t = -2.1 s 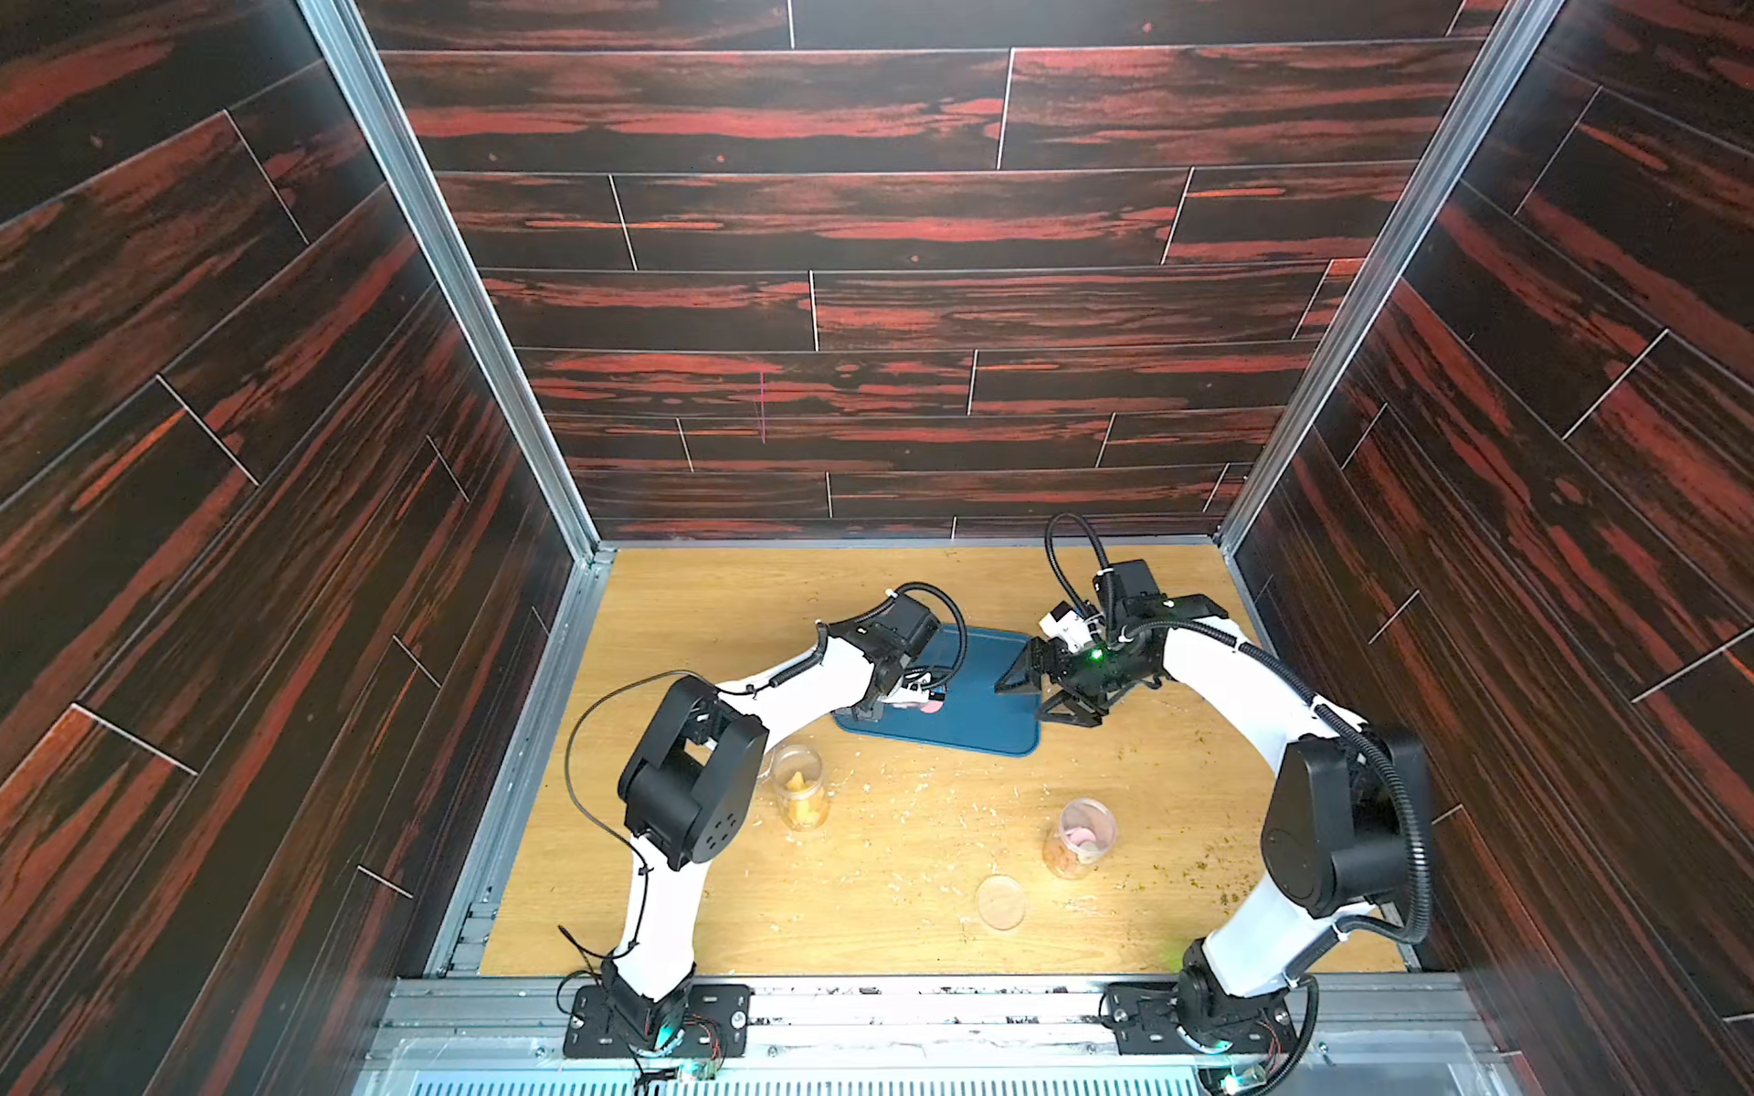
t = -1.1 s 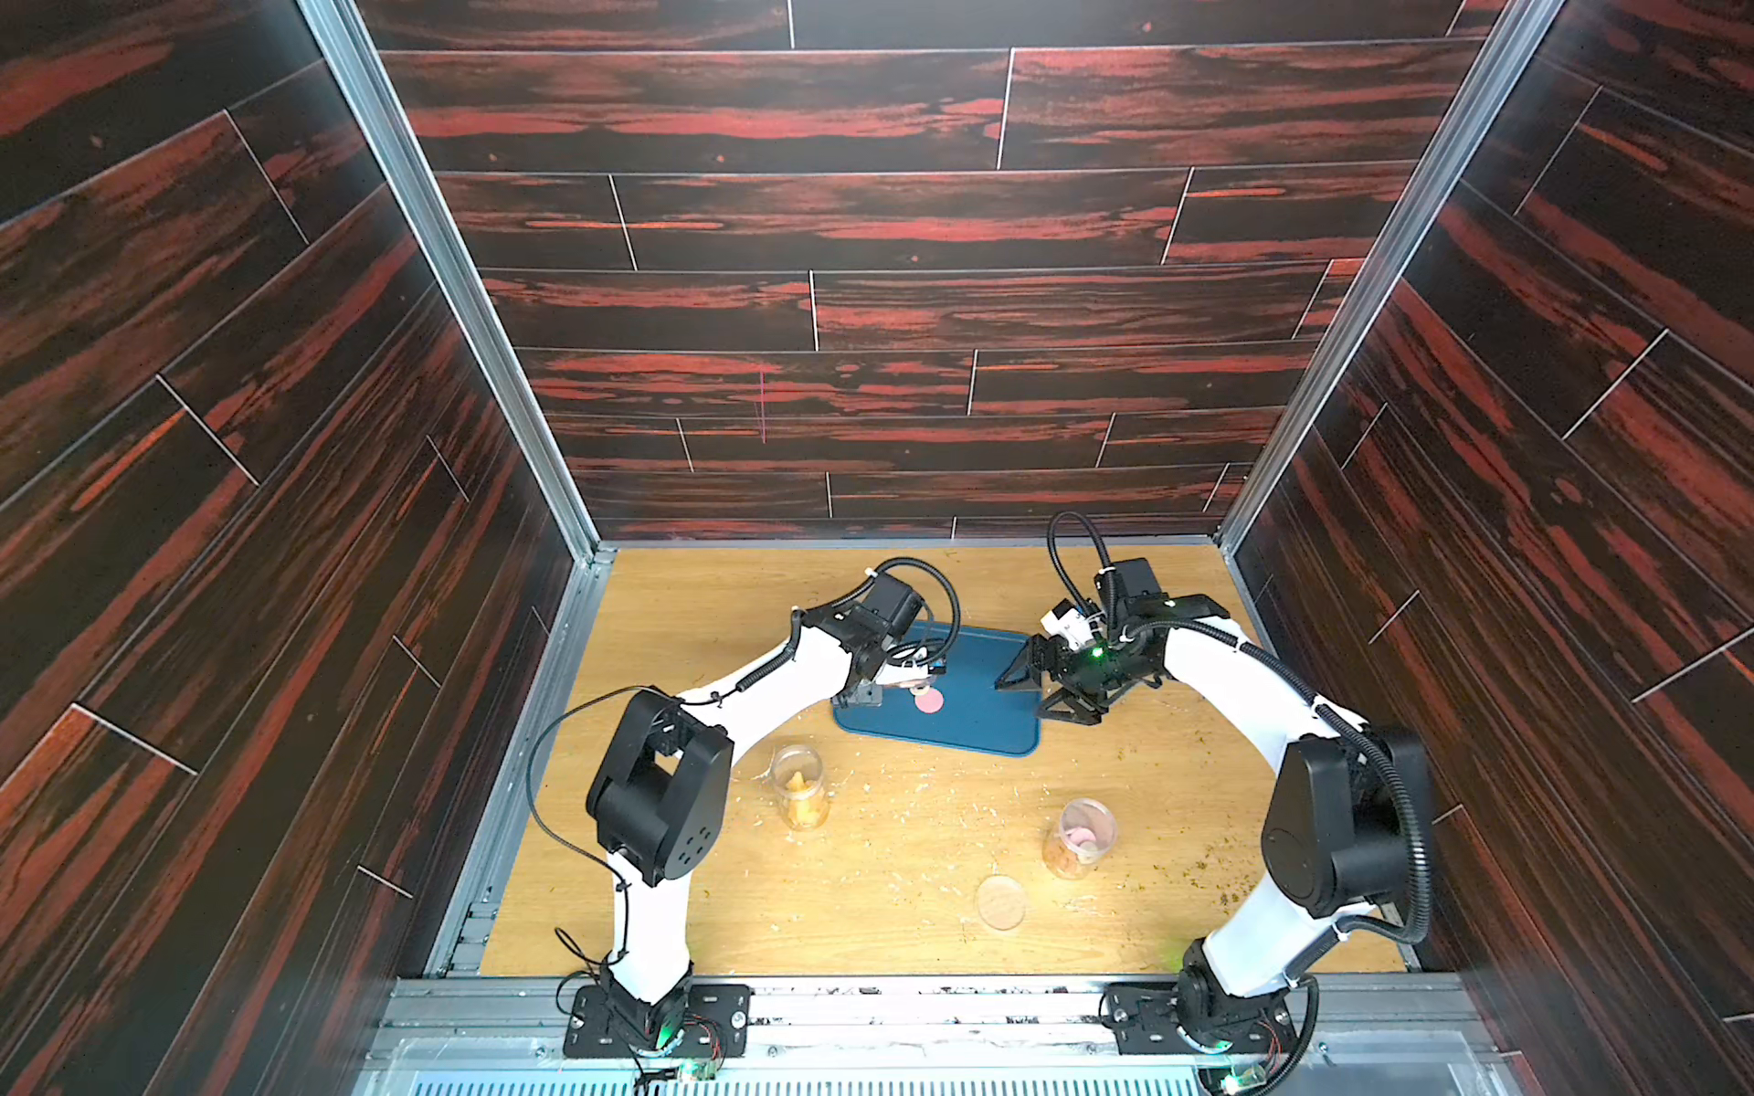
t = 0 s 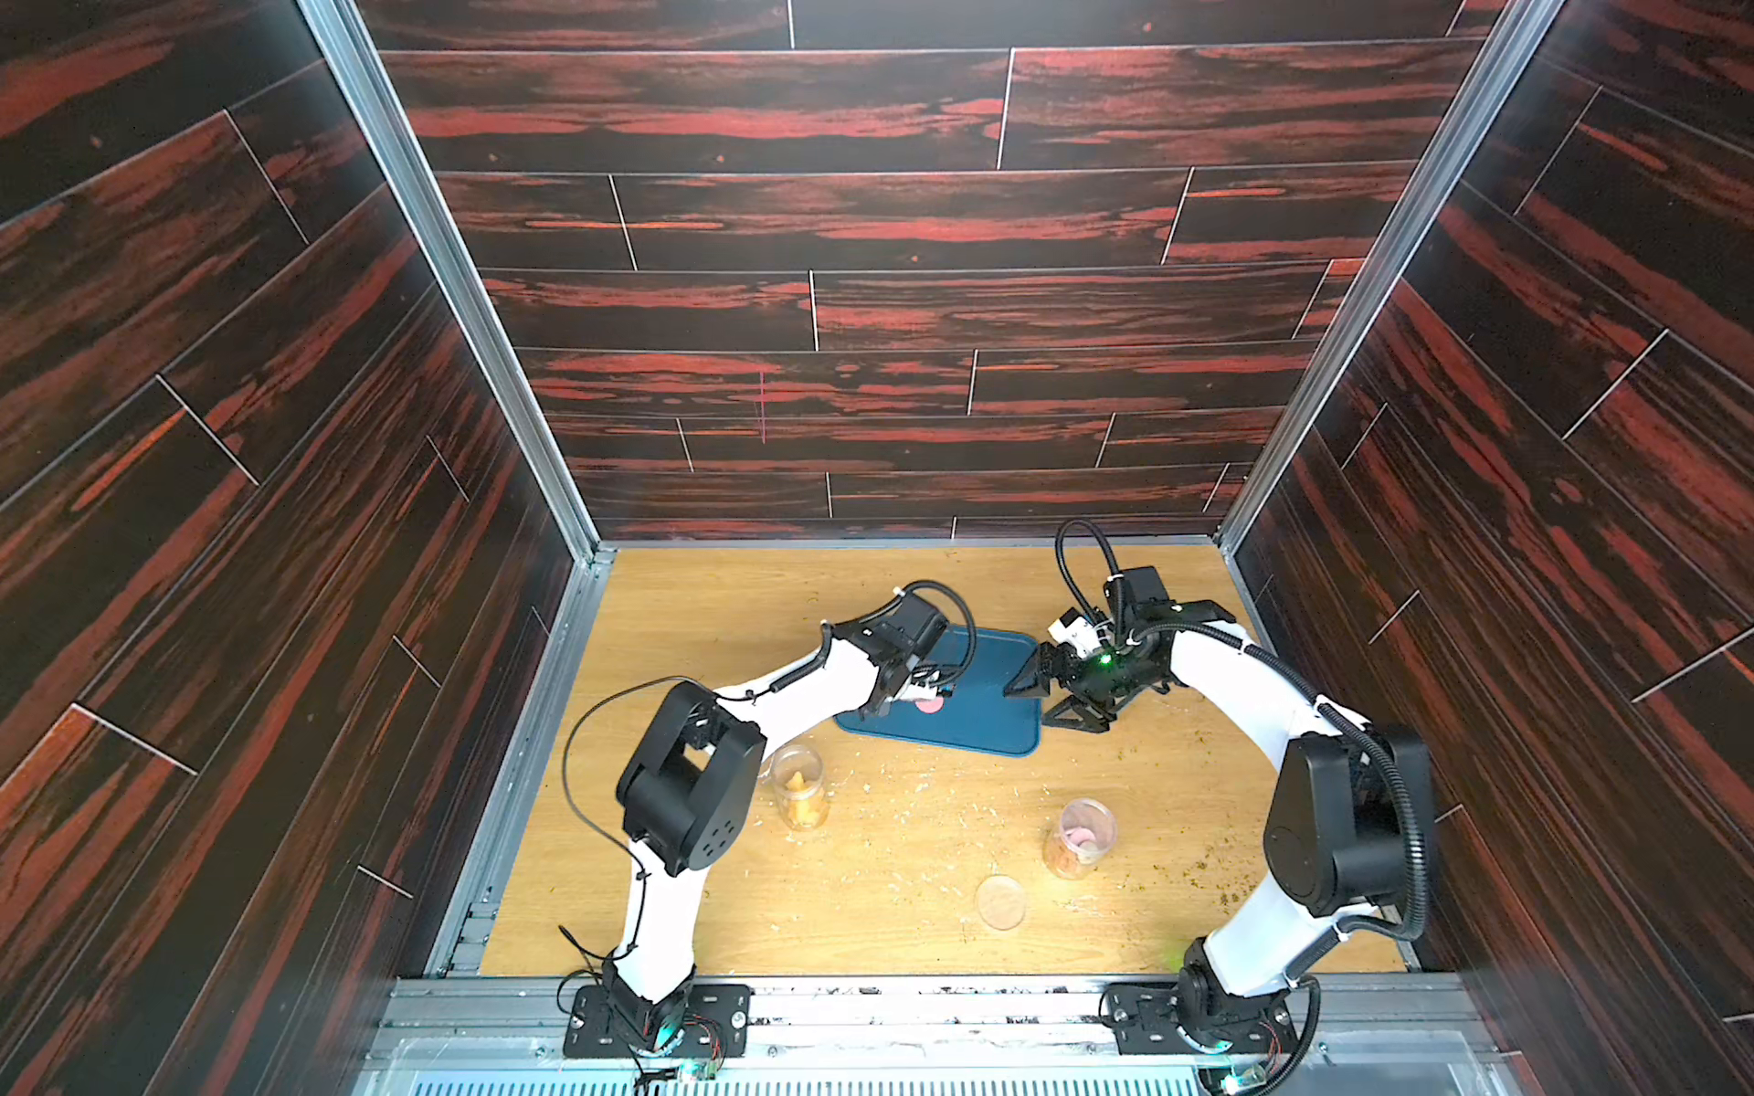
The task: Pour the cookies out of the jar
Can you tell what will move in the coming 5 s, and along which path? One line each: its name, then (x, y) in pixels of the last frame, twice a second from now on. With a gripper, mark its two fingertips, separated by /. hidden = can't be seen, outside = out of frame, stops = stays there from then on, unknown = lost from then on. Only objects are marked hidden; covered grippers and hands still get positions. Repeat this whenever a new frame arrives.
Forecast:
robot's left gripper: (864, 652)/(857, 693) (866, 653)/(858, 694) (863, 652)/(855, 694) (876, 645)/(870, 687) (858, 653)/(851, 695) (848, 619)/(838, 660) (850, 624)/(840, 664) (864, 648)/(848, 688) (858, 644)/(843, 684) (861, 647)/(848, 687) (865, 632)/(854, 673)

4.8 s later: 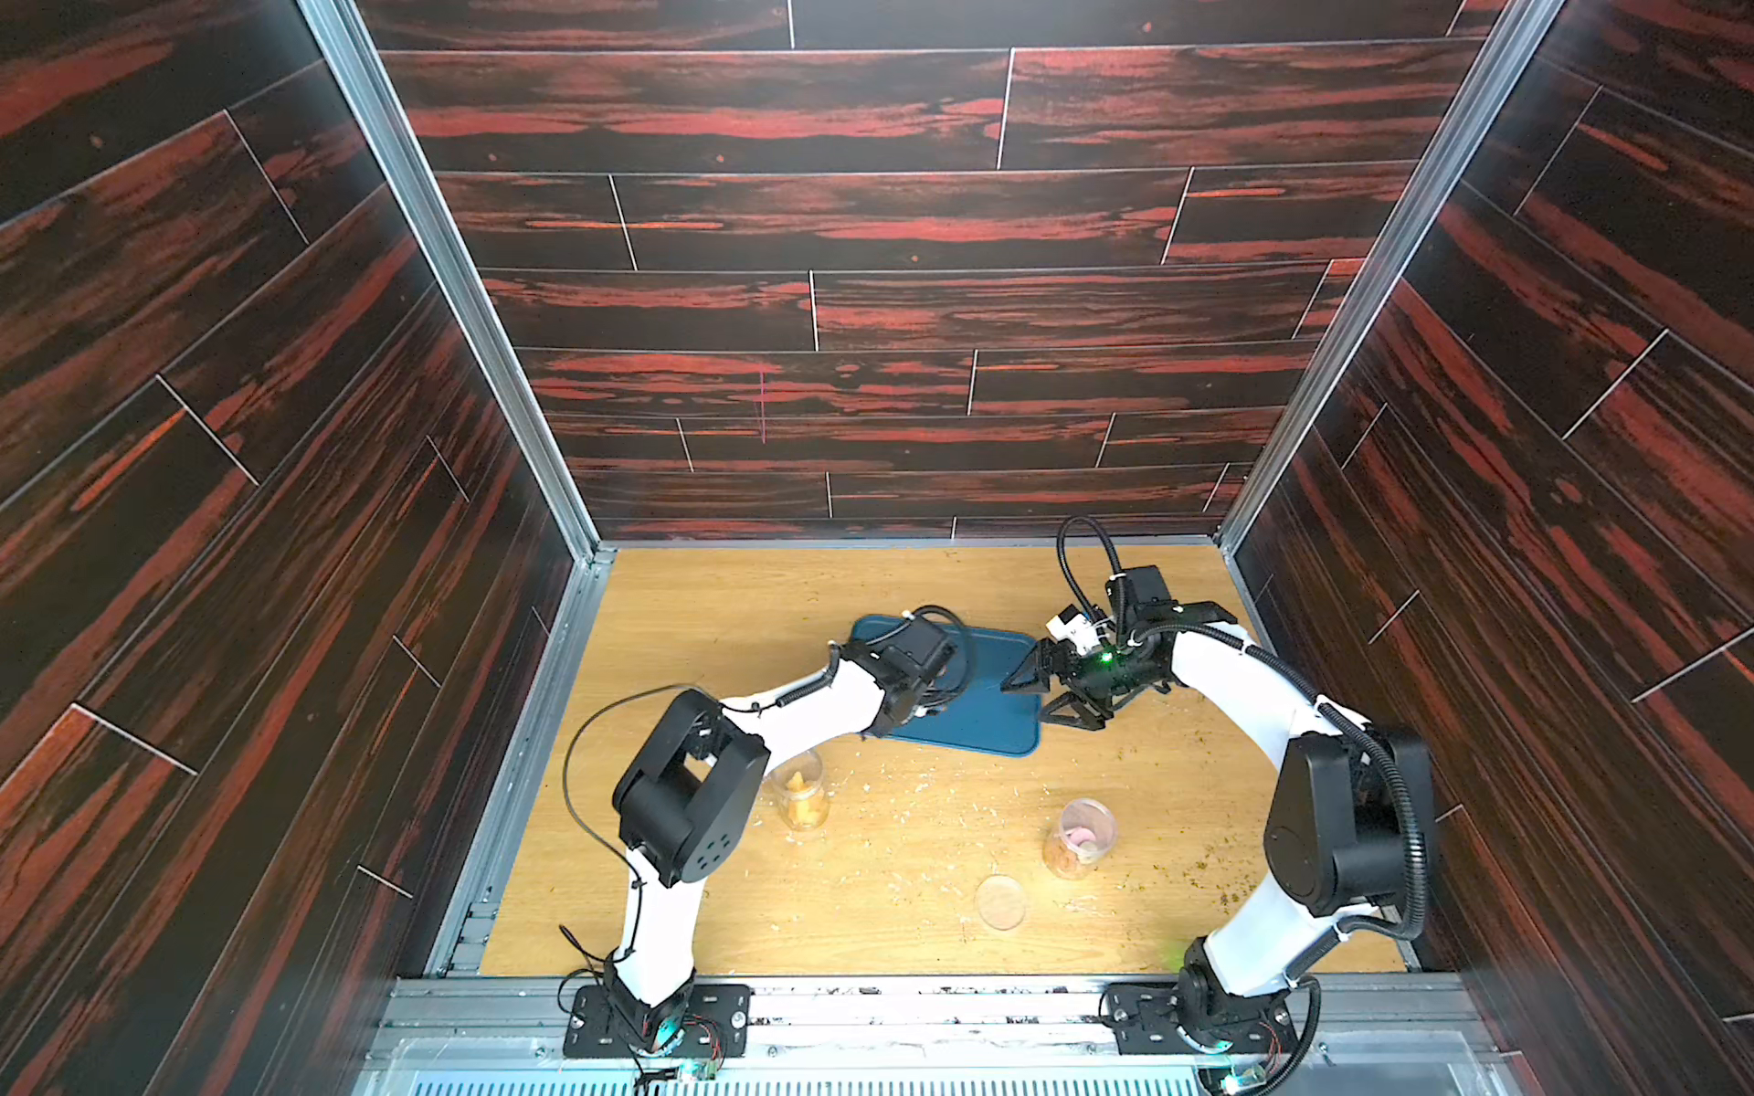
robot's left gripper: (849, 652)/(836, 692) (878, 640)/(867, 681) (868, 648)/(865, 691) (864, 668)/(873, 711) (871, 661)/(885, 704) (869, 663)/(887, 703) (870, 669)/(894, 705) (869, 689)/(899, 719) (901, 704)/(937, 720) (909, 716)/(948, 710) (916, 706)/(946, 677)
robot's right gripper: (1003, 688)/(1039, 714) (1003, 688)/(1039, 714) (1005, 681)/(1042, 707) (1011, 665)/(1046, 690) (1001, 661)/(1029, 689) (988, 660)/(1014, 689) (987, 662)/(1013, 691) (987, 663)/(1014, 692) (982, 665)/(1010, 693) (984, 677)/(1013, 704) (986, 683)/(1014, 710)

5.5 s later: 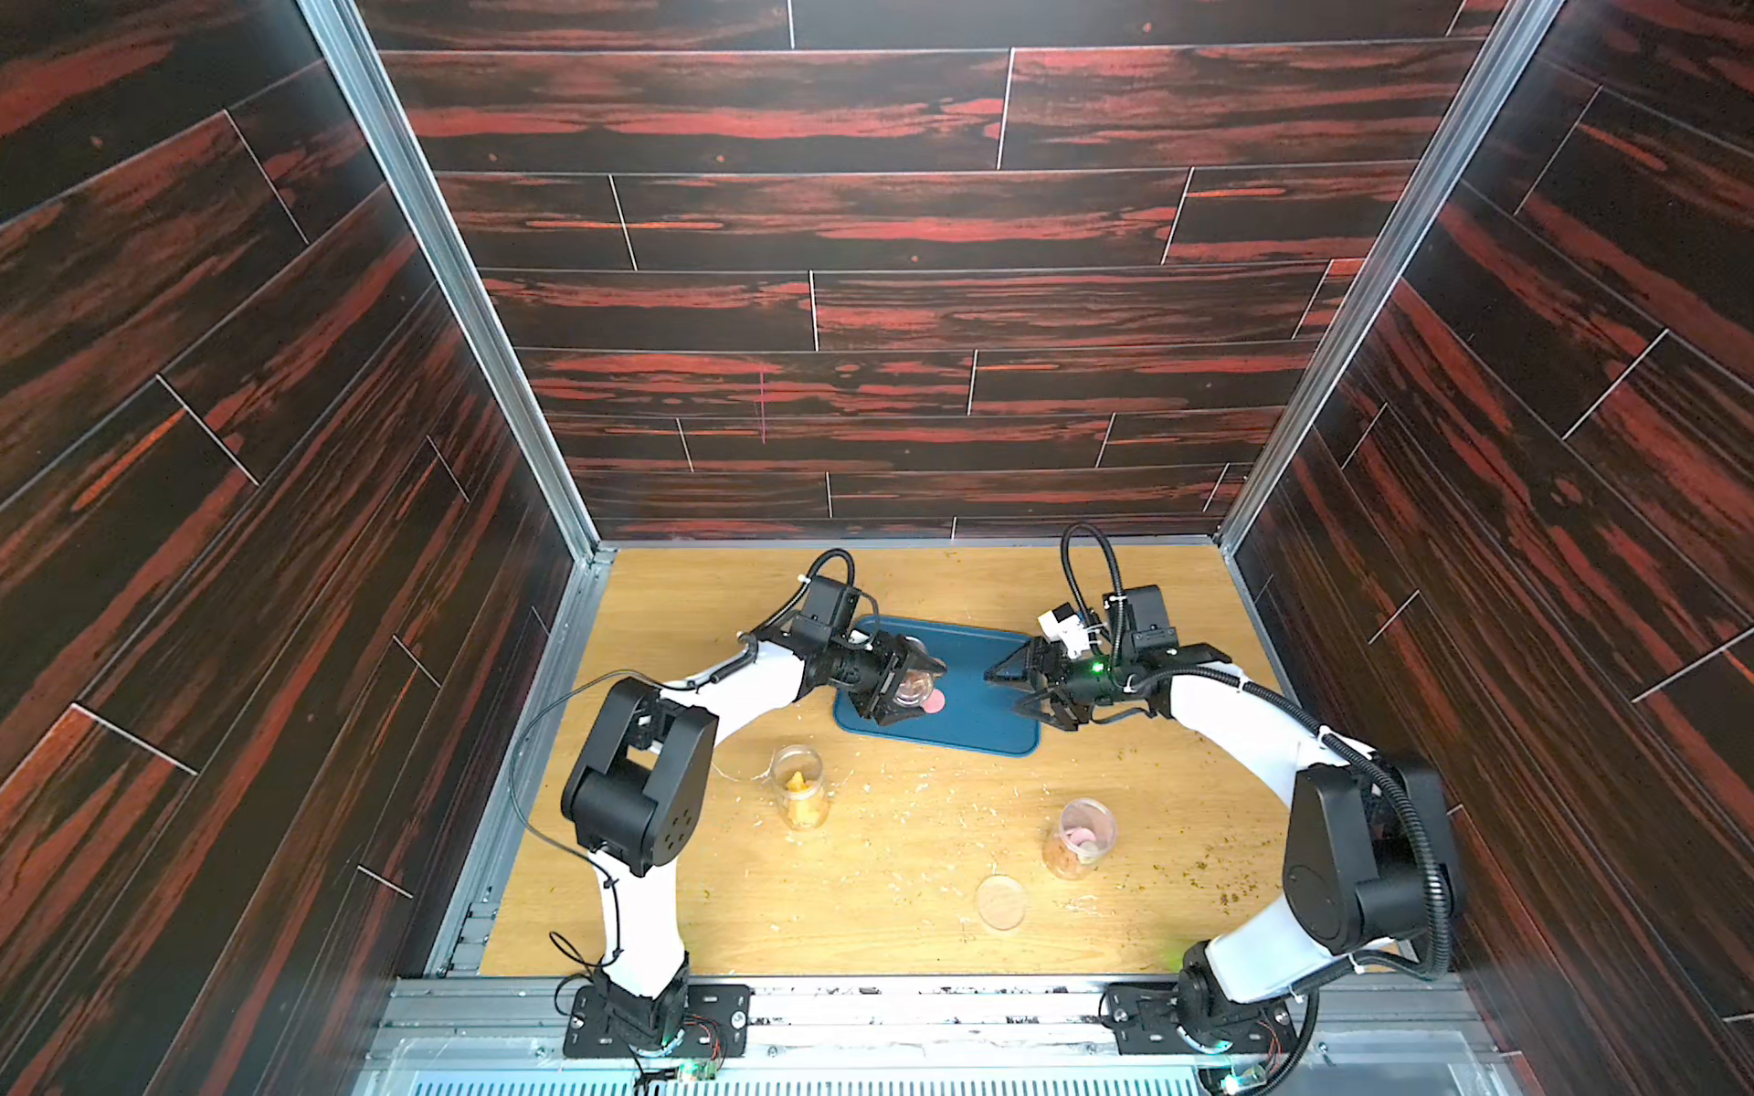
clear plastic jar: (910, 677) (919, 663) (924, 663) (926, 652) (931, 655) (925, 657) (928, 653) (927, 662) (924, 674) (910, 688) (888, 710)
robot's left gripper: (923, 707)/(943, 670) (939, 690)/(946, 647) (952, 675)/(948, 631) (962, 670)/(956, 627) (967, 665)/(960, 623) (957, 664)/(949, 622) (965, 673)/(955, 633) (970, 654)/(956, 616) (956, 689)/(950, 646) (925, 724)/(948, 686) (895, 755)/(931, 729)
robot's right gripper: (984, 676)/(1011, 704) (978, 678)/(1005, 706) (972, 689)/(999, 717) (972, 673)/(997, 698) (949, 649)/(975, 668) (938, 661)/(969, 681) (959, 649)/(993, 666) (961, 660)/(996, 679) (971, 655)/(1009, 674) stops

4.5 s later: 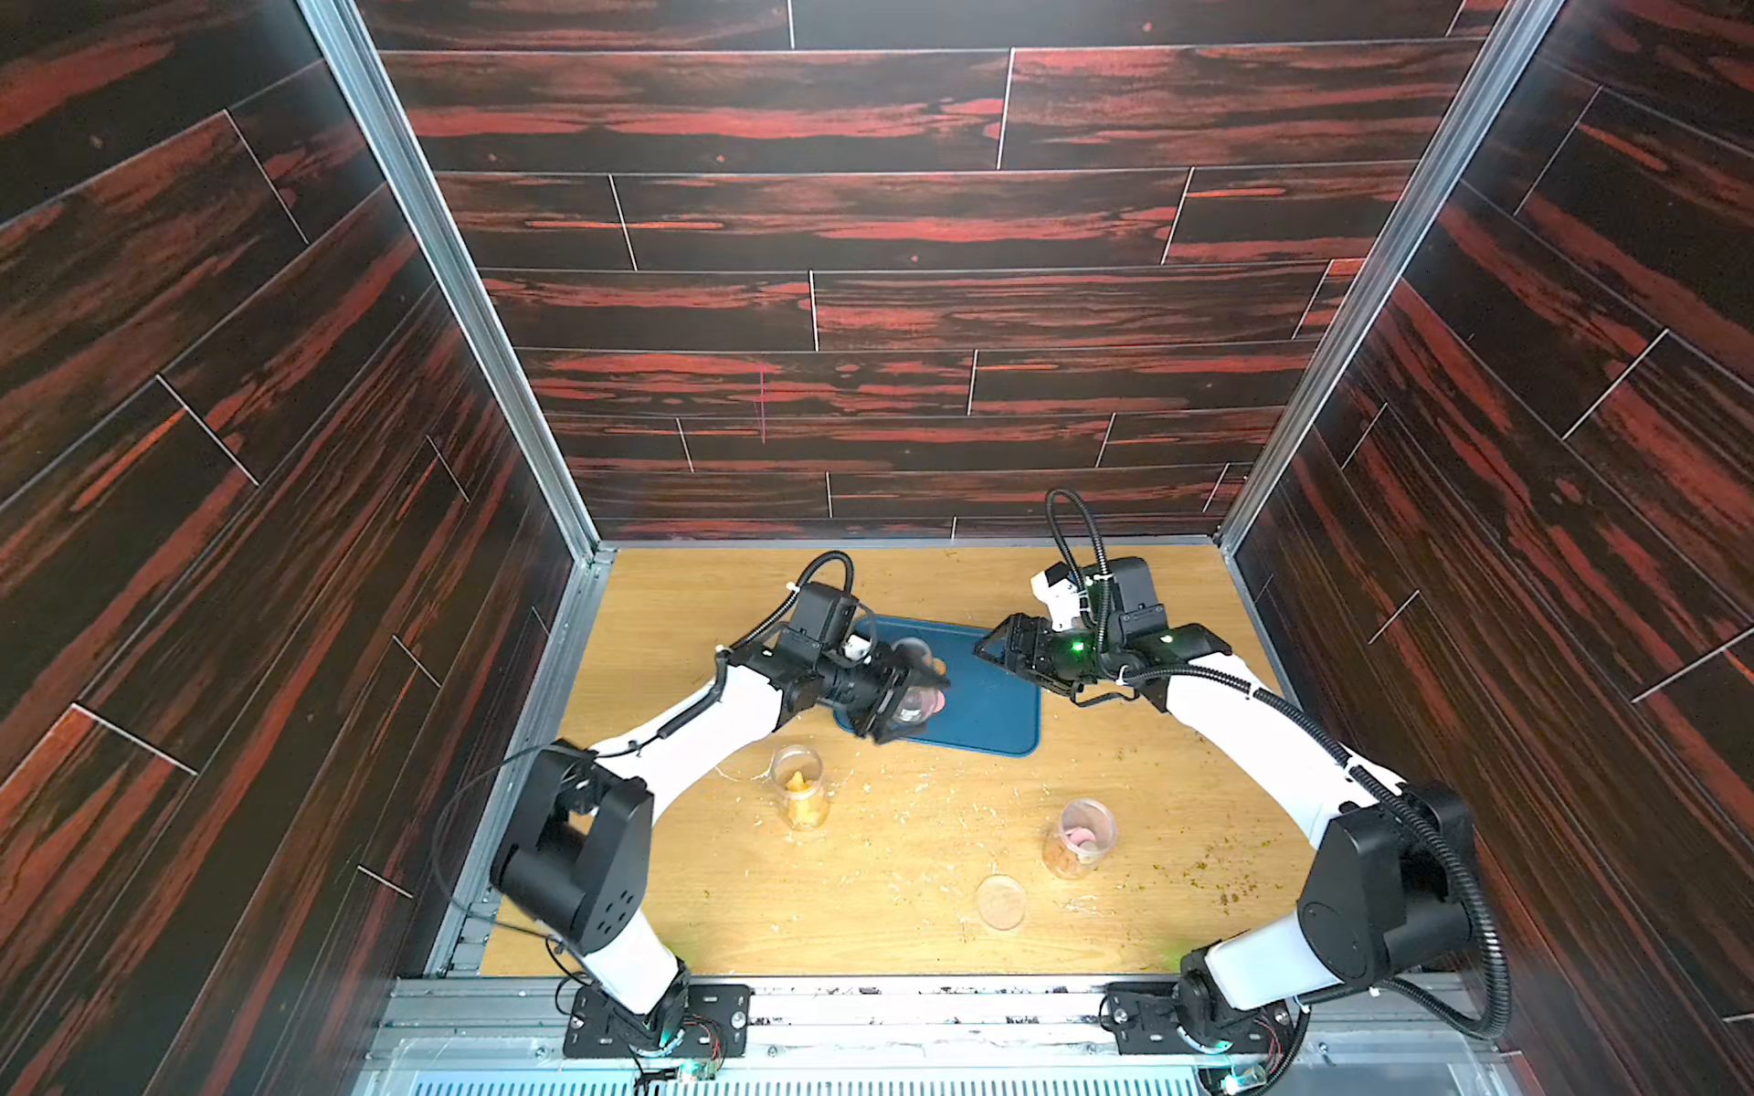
clear plastic jar: (910, 688) (888, 710) (877, 699) (874, 690) (872, 685) hidden hidden hidden hidden hidden hidden
robot's left gripper: (925, 724)/(948, 686) (895, 755)/(931, 729) (865, 738)/(909, 733) (830, 705)/(871, 727) (824, 690)/(847, 729) (836, 664)/(845, 708) (844, 655)/(848, 699) (844, 666)/(845, 710) (840, 648)/(844, 692) (837, 662)/(839, 706) (802, 629)/(829, 668)
robot's right gripper: (976, 646)/(1014, 663) (975, 645)/(1013, 663) (977, 647)/(1016, 665) (975, 638)/(1013, 655) (979, 635)/(1018, 651) (982, 635)/(1022, 651) (994, 635)/(1034, 651) (1001, 634)/(1041, 650) stops

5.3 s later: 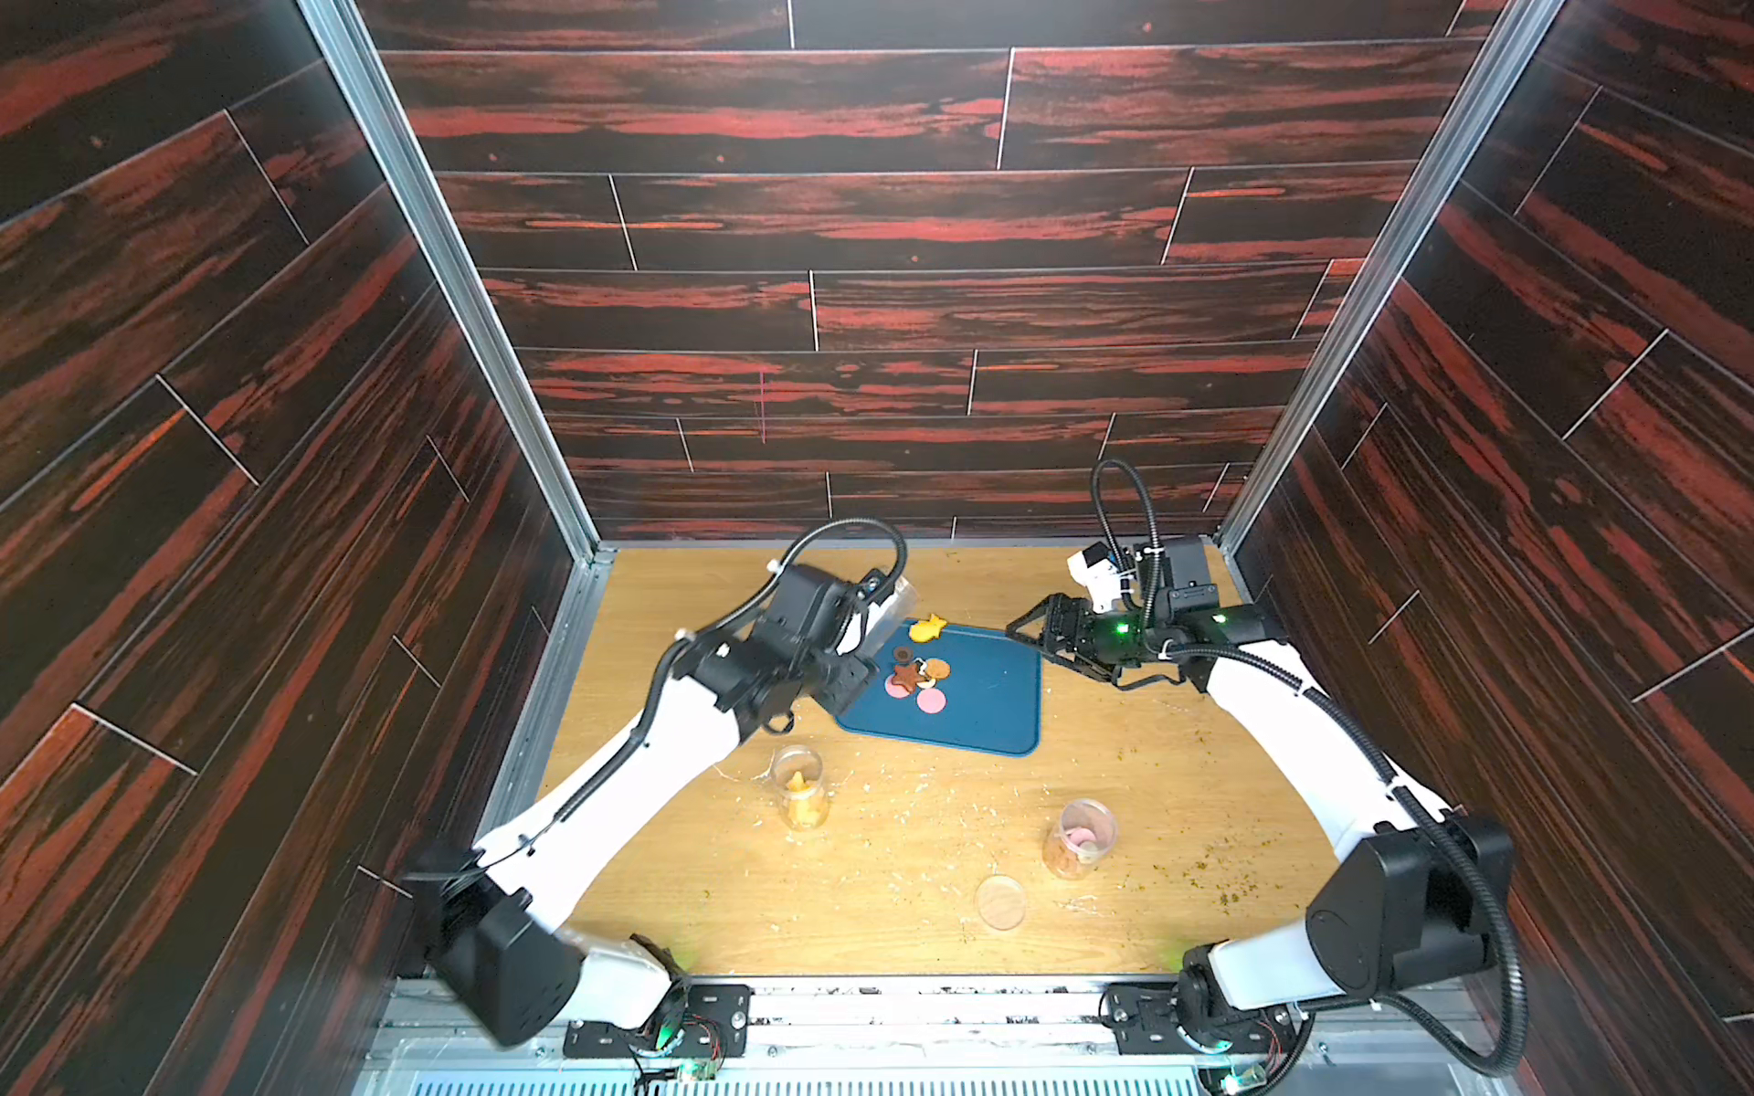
clear plastic jar: (874, 627) (893, 641) (902, 655) (900, 667) (898, 672) (895, 676) (893, 684) (920, 689) (992, 692) (990, 741) (989, 803)
robot's left gripper: (828, 636)/(865, 669) (867, 658)/(903, 692) (877, 671)/(909, 710) (873, 676)/(904, 718) (872, 678)/(902, 720) (869, 677)/(899, 719) (857, 663)/(905, 725) (838, 664)/(890, 728) (811, 684)/(874, 714) (771, 684)/(833, 677) (739, 707)/(790, 669)
robot's right gripper: (1009, 629)/(1046, 648) (982, 616)/(1012, 631) (931, 599)/(969, 609) (893, 618)/(934, 625) (896, 623)/(932, 630) (894, 635)/(923, 643) (893, 641)/(923, 649) (916, 658)/(952, 664) (1000, 648)/(1047, 648) (983, 717)/(1030, 709) (953, 772)/(998, 753)

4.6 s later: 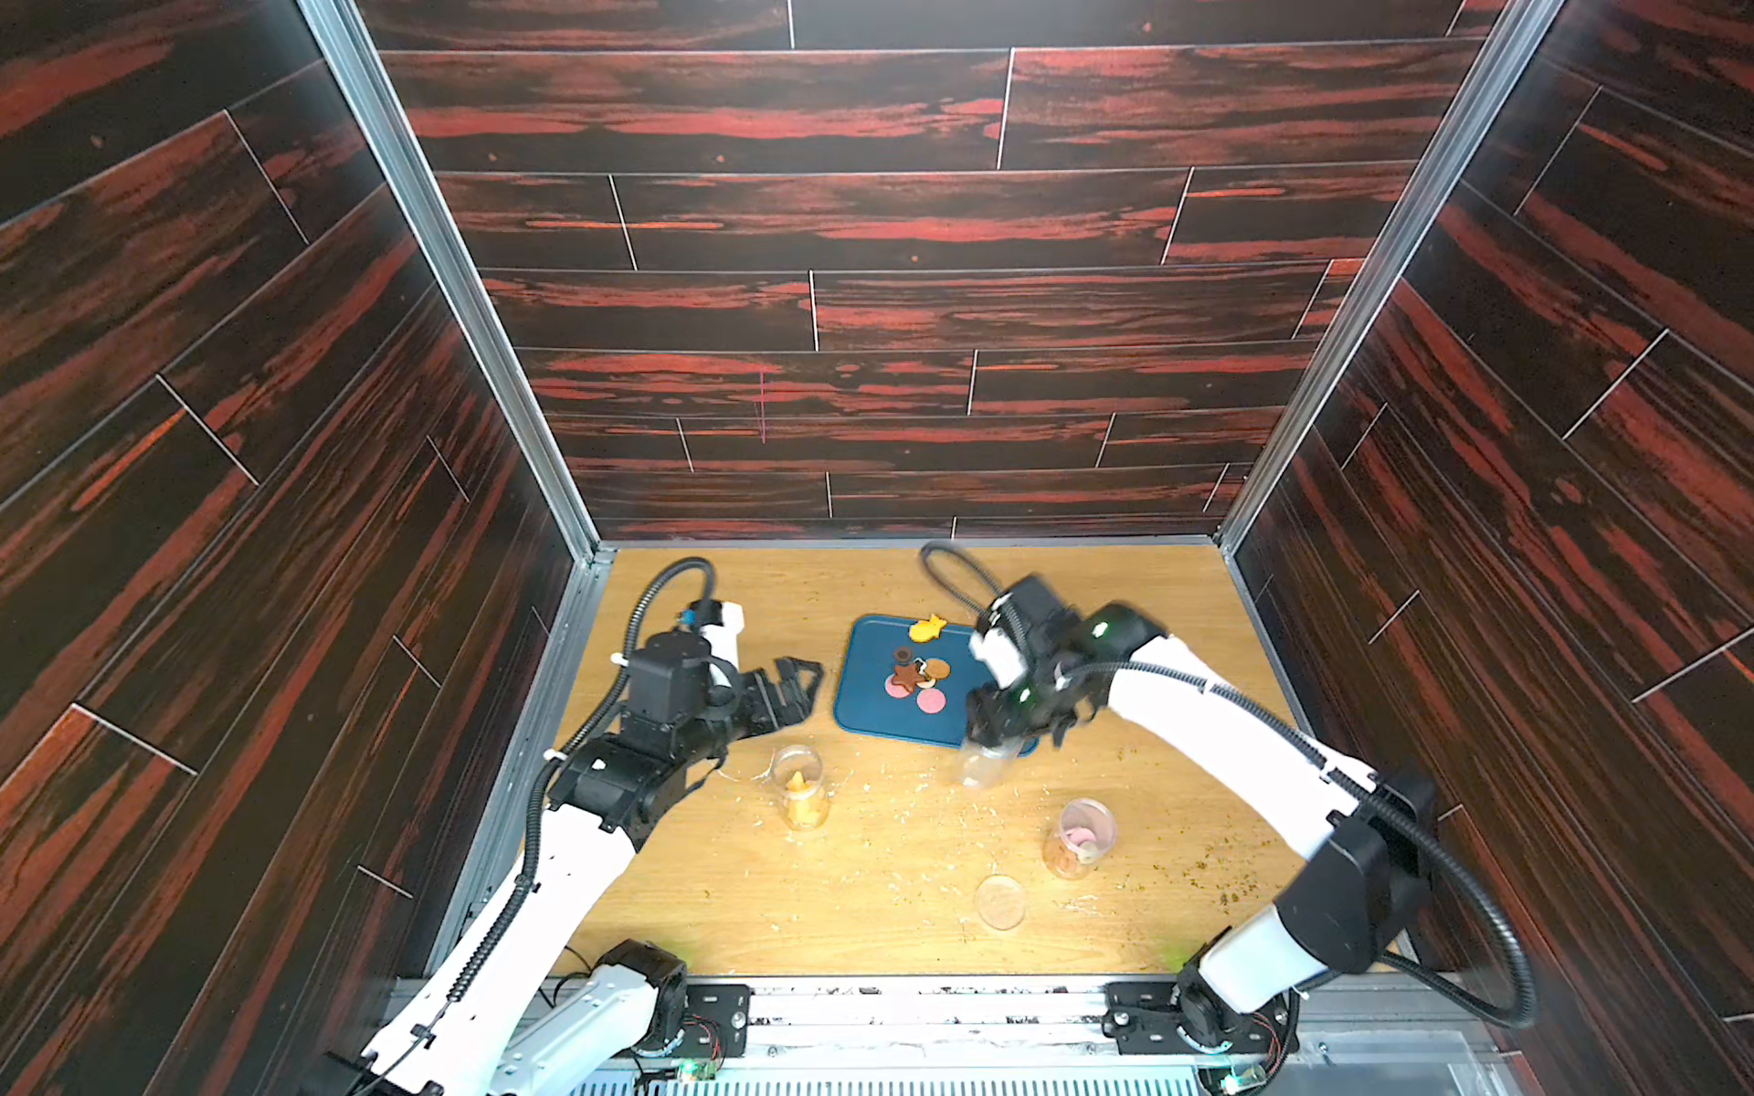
clear plastic jar: (989, 751) (989, 817) (981, 833) (978, 845) (974, 845) (966, 822) (958, 799) (947, 762) (940, 733) (939, 722) (940, 712)
robot's left gripper: (759, 686)/(819, 670) (738, 707)/(788, 669) (735, 714)/(785, 675) (735, 718)/(786, 680) (730, 724)/(783, 687) (727, 732)/(781, 695) (742, 713)/(807, 728) (852, 754)/(898, 821) (886, 717)/(921, 752) (901, 718)/(923, 738) (902, 712)/(912, 720)
robot's right gripper: (973, 732)/(1019, 720) (944, 777)/(990, 756) (933, 777)/(988, 752) (950, 826)/(1009, 799) (945, 840)/(992, 819) (947, 830)/(988, 816) (932, 792)/(970, 799) (921, 729)/(946, 759) (919, 711)/(939, 747) (914, 697)/(931, 736) (916, 690)/(934, 734)

